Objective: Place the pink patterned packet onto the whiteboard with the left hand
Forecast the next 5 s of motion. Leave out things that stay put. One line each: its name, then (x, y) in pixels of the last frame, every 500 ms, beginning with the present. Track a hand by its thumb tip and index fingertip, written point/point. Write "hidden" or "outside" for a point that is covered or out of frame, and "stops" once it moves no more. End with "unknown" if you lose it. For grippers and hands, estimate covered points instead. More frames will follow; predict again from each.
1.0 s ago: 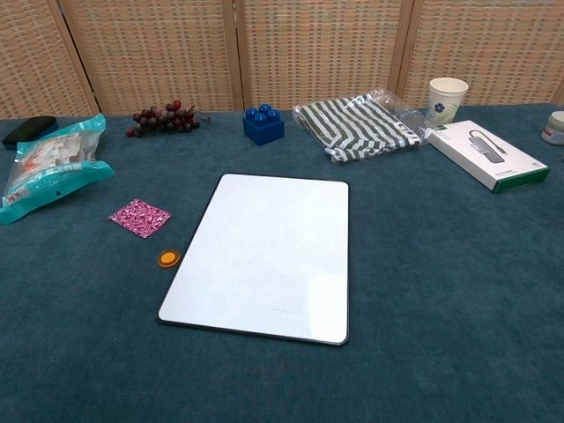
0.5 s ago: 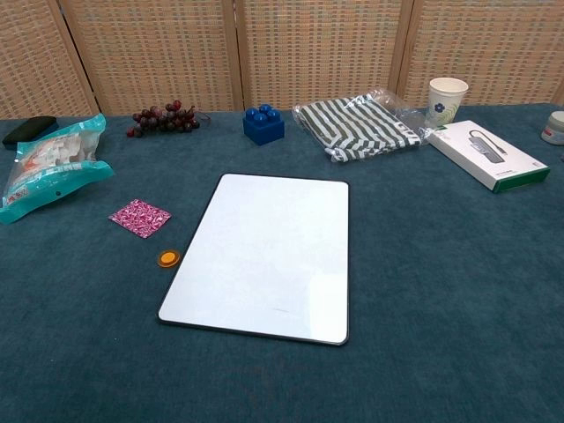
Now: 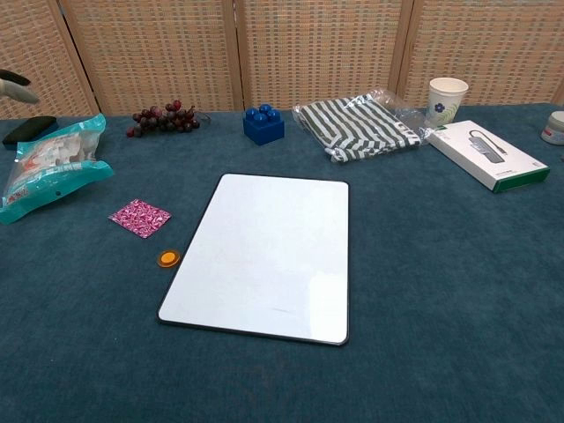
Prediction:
pink patterned packet: (140, 218) (140, 218) (140, 218) (140, 218) (140, 218) (140, 219) (141, 208) (151, 190) (198, 197) (256, 232) (256, 236)
left robot hand: (0, 155)/(37, 100) (68, 202)/(116, 155) (101, 219)/(144, 184) (113, 228)/(152, 196) (118, 231)/(154, 200) (121, 233)/(153, 204) (122, 219)/(149, 193) (132, 200)/(157, 176) (176, 203)/(204, 171) (217, 229)/(269, 176) (182, 231)/(225, 194)

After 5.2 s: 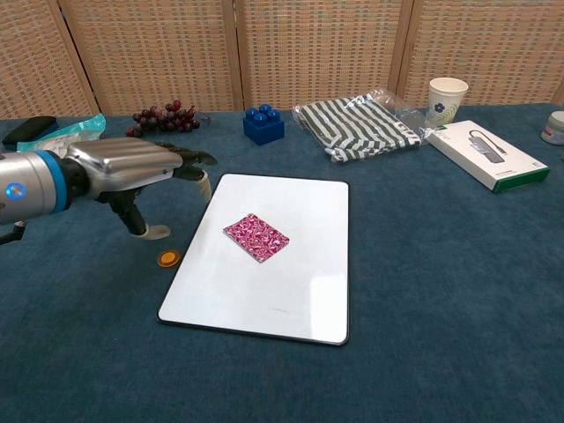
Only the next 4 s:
round orange magnet: (168, 258) (168, 258) (168, 258) (168, 258) (167, 254) (187, 229) (240, 219) (249, 232) (250, 234)
left robot hand: (168, 232)/(208, 202) (149, 257)/(179, 226) (148, 265)/(172, 237) (157, 271)/(179, 247) (160, 265)/(175, 246) (181, 241)/(195, 220) (234, 231)/(246, 211) (241, 240)/(276, 176) (155, 191)/(193, 99)

